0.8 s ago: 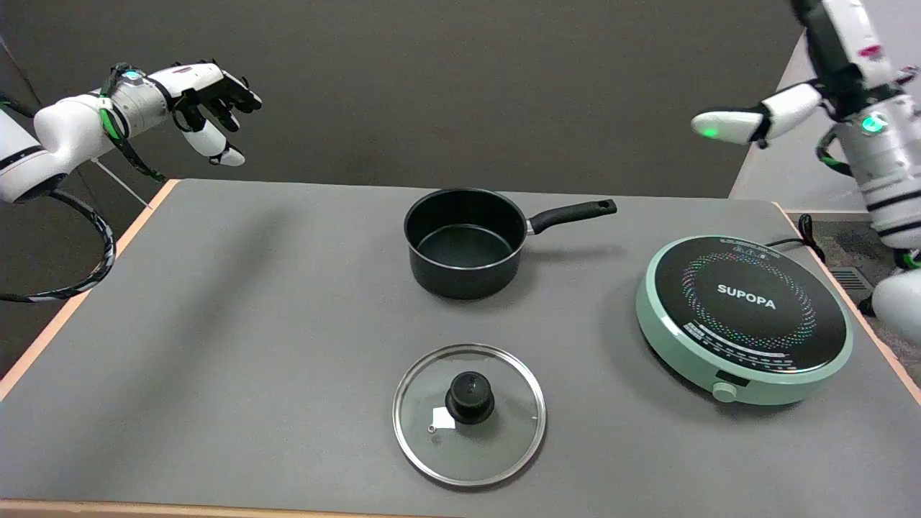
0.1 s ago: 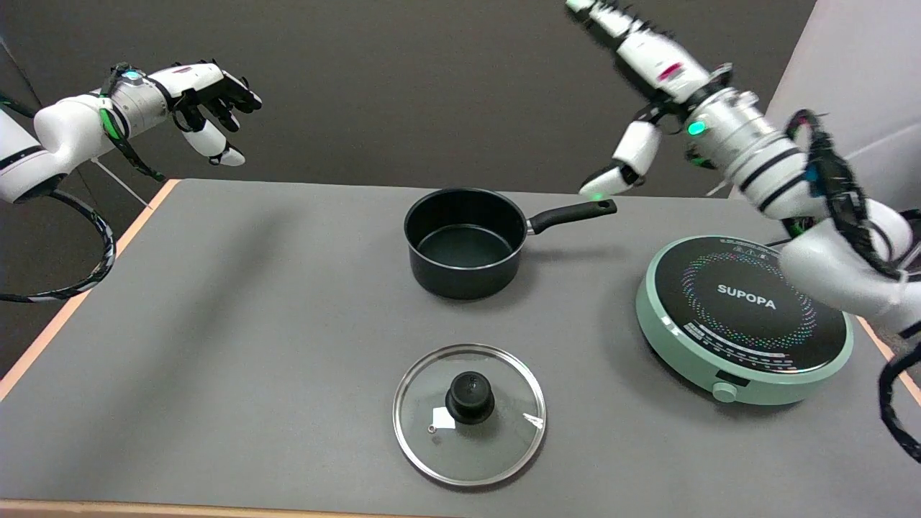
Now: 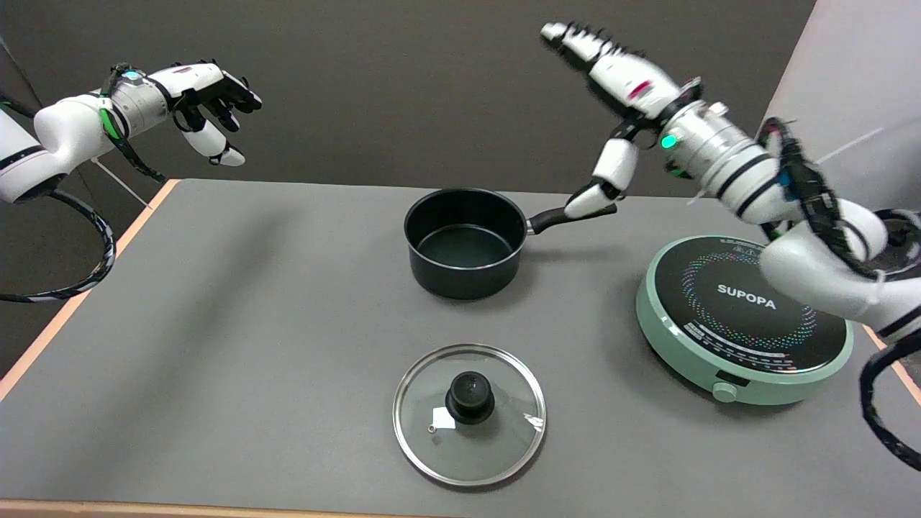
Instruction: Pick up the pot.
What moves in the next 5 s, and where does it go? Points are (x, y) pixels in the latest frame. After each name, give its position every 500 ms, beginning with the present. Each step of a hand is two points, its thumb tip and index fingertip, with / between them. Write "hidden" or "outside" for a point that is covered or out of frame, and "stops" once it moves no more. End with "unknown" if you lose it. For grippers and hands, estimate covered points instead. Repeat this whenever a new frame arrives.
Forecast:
black saucepan: (476, 240) (476, 240) (476, 240) (476, 240) (476, 240) (476, 240) (476, 240) (476, 240) (476, 239) (474, 235) (474, 222)
right robot hand: (568, 213)/(545, 30) (563, 249)/(528, 97) (559, 278)/(514, 153) (561, 278)/(518, 166) (566, 281)/(524, 177) (566, 283)/(526, 182) (561, 287)/(518, 187) (557, 280)/(532, 220) (556, 267)/(546, 230) (554, 254)/(551, 228) (550, 240)/(552, 220)

